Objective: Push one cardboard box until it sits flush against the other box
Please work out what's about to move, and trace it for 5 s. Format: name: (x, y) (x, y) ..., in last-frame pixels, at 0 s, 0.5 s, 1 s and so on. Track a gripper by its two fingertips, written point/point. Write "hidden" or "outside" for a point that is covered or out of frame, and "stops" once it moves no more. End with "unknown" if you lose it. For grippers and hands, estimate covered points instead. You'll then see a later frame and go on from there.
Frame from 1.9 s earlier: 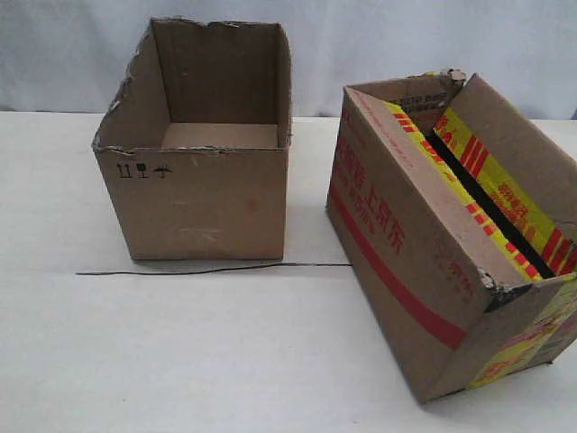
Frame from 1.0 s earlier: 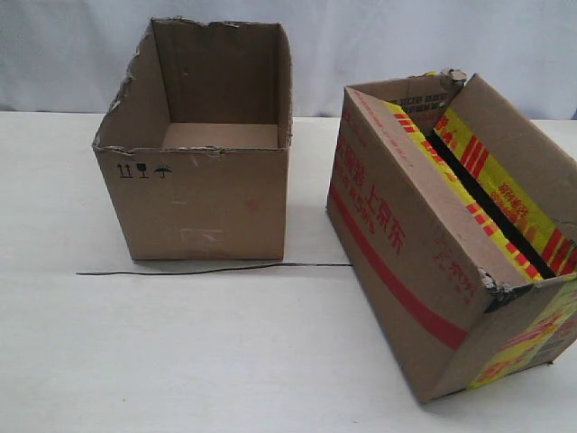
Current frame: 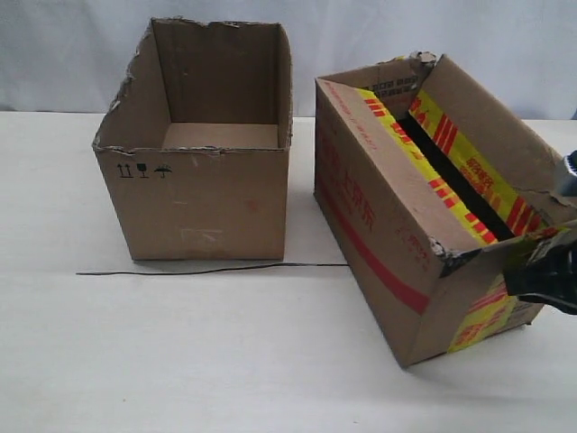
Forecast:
cardboard box with yellow tape: (433, 204) (421, 192) (409, 179) (395, 164) (382, 149) (377, 143) (377, 143) (377, 143) (372, 143) stops
robot's right gripper: (542, 296)/(542, 296) (513, 284)/(513, 284) (501, 250)/(501, 250) (434, 230)/(434, 230) (403, 204)/(403, 204) (558, 55)/(558, 55) (496, 144)/(496, 144) (468, 152)/(468, 152) (444, 162)/(444, 162) (437, 170)/(437, 170) (444, 144)/(444, 144)

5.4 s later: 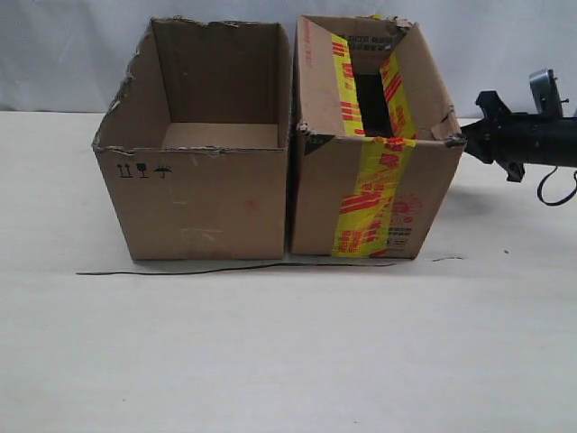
robot's right gripper: (459, 138)/(459, 138) (415, 137)/(415, 137) (467, 106)/(467, 106) (482, 143)/(482, 143) (432, 163)/(432, 163) (415, 163)/(415, 163) (421, 155)/(421, 155) (456, 140)/(456, 140) (575, 80)/(575, 80) outside outside

